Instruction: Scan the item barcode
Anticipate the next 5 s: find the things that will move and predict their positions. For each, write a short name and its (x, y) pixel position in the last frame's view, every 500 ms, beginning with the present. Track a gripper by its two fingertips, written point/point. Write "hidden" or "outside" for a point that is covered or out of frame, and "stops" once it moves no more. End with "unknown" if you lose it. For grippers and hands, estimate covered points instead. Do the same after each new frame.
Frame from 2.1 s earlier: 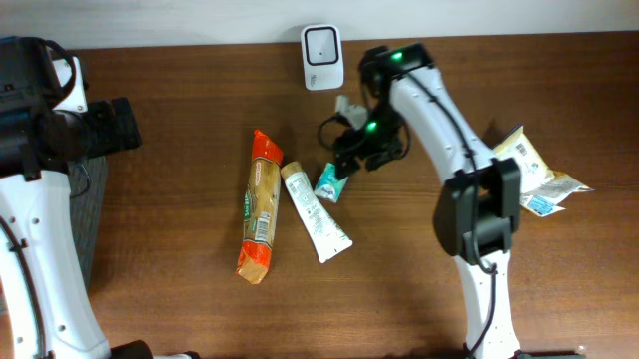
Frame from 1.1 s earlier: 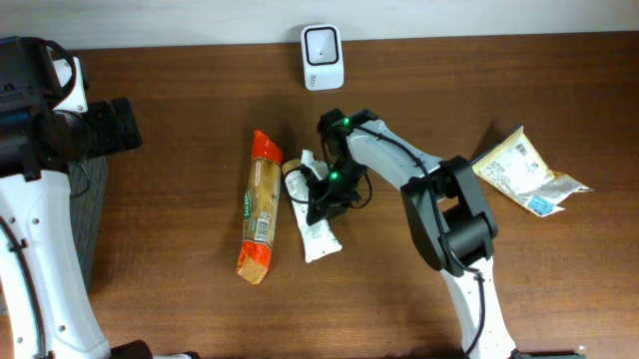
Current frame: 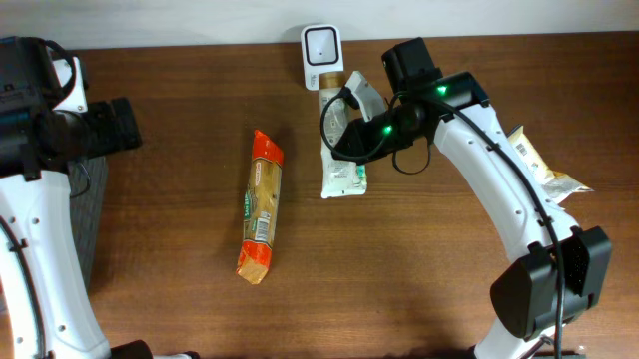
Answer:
white tube with gold cap: (338, 138) hidden (354, 35) (344, 48) (396, 100) (448, 153) (469, 174) stops
robot's right gripper: (336, 154)/(337, 154) (392, 6)/(393, 6) (368, 42)/(368, 42) (356, 51)/(356, 50) (365, 68)/(366, 68) (462, 173)/(463, 174) (398, 146)/(427, 145) (304, 183)/(327, 176) (298, 188)/(317, 182) (311, 194)/(328, 189) (345, 170)/(361, 168)

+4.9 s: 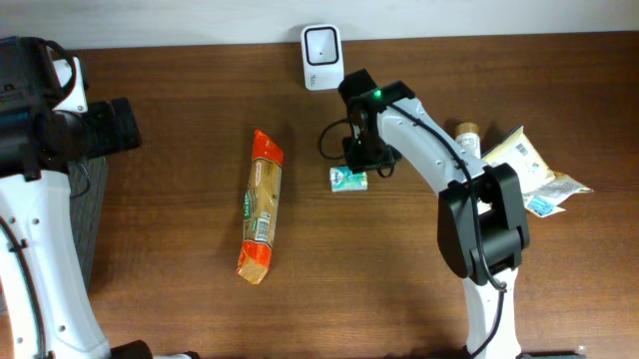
small teal tissue pack: (348, 178) (348, 178) (352, 165) (346, 165) (342, 166) (337, 156) (326, 107) (341, 67) (321, 8) hidden hidden
robot's right gripper: (356, 170)/(372, 166) (318, 198)/(328, 196) (364, 163)/(376, 165) (368, 156)/(377, 157) (342, 163)/(362, 156) (339, 178)/(339, 178) (330, 117)/(330, 118) (350, 84)/(350, 84) (331, 29)/(331, 29) (332, 44)/(332, 43) (386, 104)/(387, 104)

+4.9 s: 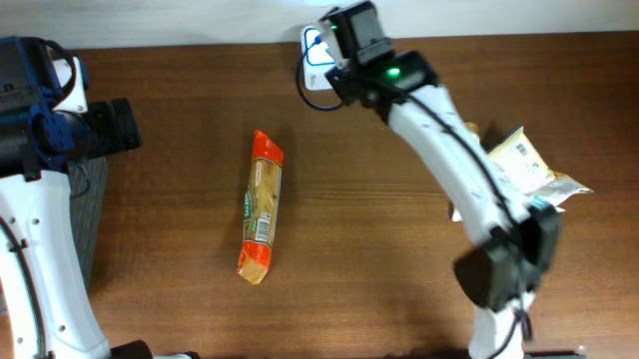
orange spaghetti packet: (261, 206) (261, 206) (261, 206) (298, 210) (334, 204) (349, 200) (312, 215) (288, 226) (283, 227) (286, 220) (302, 212)
robot's right gripper: (354, 71)/(355, 71) (440, 193)/(477, 195) (250, 198)/(274, 188) (323, 203)/(353, 191) (313, 204)/(318, 202) (312, 177)/(350, 153) (350, 186)/(350, 186) (303, 199)/(308, 197) (272, 255)/(285, 232) (271, 235)/(271, 234) (325, 202)/(338, 201)

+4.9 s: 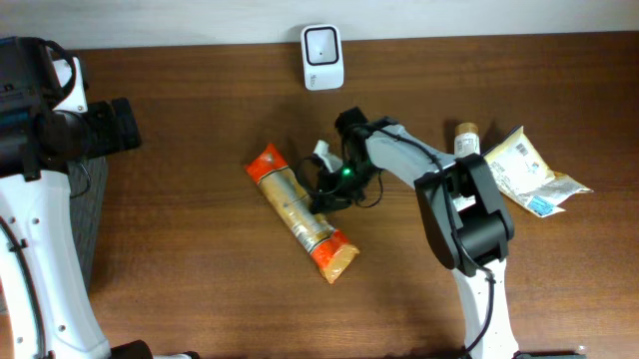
orange spaghetti packet: (302, 212) (303, 212) (304, 212) (361, 137) (395, 92) (379, 81) (337, 46) (303, 25) (298, 16) (387, 82) (451, 156)
robot's right gripper: (316, 212)/(317, 212) (303, 212)/(327, 195) (301, 201)/(302, 200) (334, 92)/(334, 92) (401, 76)/(401, 76) (389, 54)/(390, 54) (302, 11)/(303, 10) (292, 31)/(292, 30) (290, 15)/(290, 15) (349, 32)/(350, 31) (469, 163)/(502, 167)

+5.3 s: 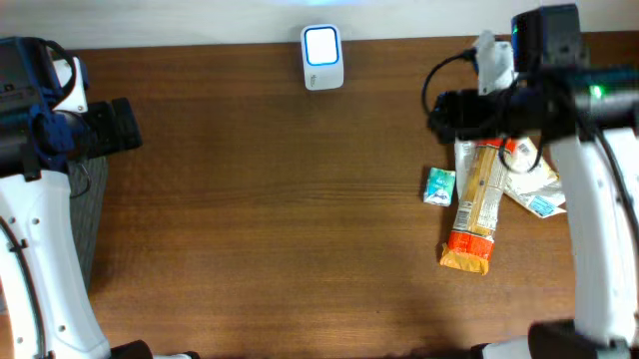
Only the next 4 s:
robot's left gripper: (64, 140)/(129, 124) (64, 140)/(129, 124) (64, 140)/(129, 124) (64, 140)/(129, 124) (64, 140)/(129, 124) (74, 148)/(141, 135) (142, 185)/(201, 184) (158, 227)/(213, 227) (156, 228)/(212, 227)
robot's right gripper: (430, 121)/(474, 117) (456, 201)/(524, 187) (466, 158)/(536, 140) (433, 222)/(486, 210) stops

